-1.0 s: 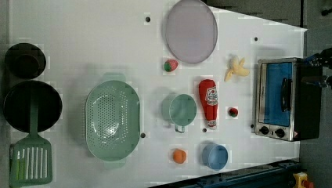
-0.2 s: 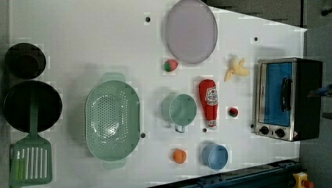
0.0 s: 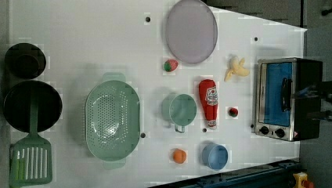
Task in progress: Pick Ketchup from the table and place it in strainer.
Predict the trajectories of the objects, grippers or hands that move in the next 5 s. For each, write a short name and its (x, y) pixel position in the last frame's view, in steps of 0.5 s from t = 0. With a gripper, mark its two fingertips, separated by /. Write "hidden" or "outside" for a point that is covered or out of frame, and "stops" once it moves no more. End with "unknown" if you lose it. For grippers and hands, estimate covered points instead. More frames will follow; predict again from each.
red plush ketchup bottle: (209, 101) (209, 101) (209, 101) (209, 101) (211, 101) (220, 100) (231, 101) (245, 91) (190, 107) (133, 116) (108, 120)
black robot gripper: (293, 96)/(307, 115) (248, 101)/(267, 109) (227, 97)/(244, 97) (212, 101)/(226, 100) (206, 104)/(218, 103) (214, 102)/(225, 102) (224, 102)/(234, 101) (236, 93)/(249, 95) (181, 110)/(193, 112) (126, 119)/(138, 119) (128, 120)/(142, 121)

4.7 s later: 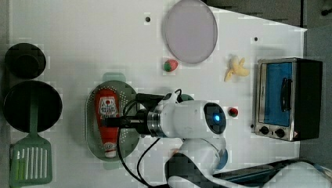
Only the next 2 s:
black robot gripper: (102, 123)/(114, 122) (148, 118)/(165, 119) (193, 114)/(216, 117) (250, 91)/(267, 107) (290, 72)/(301, 98)

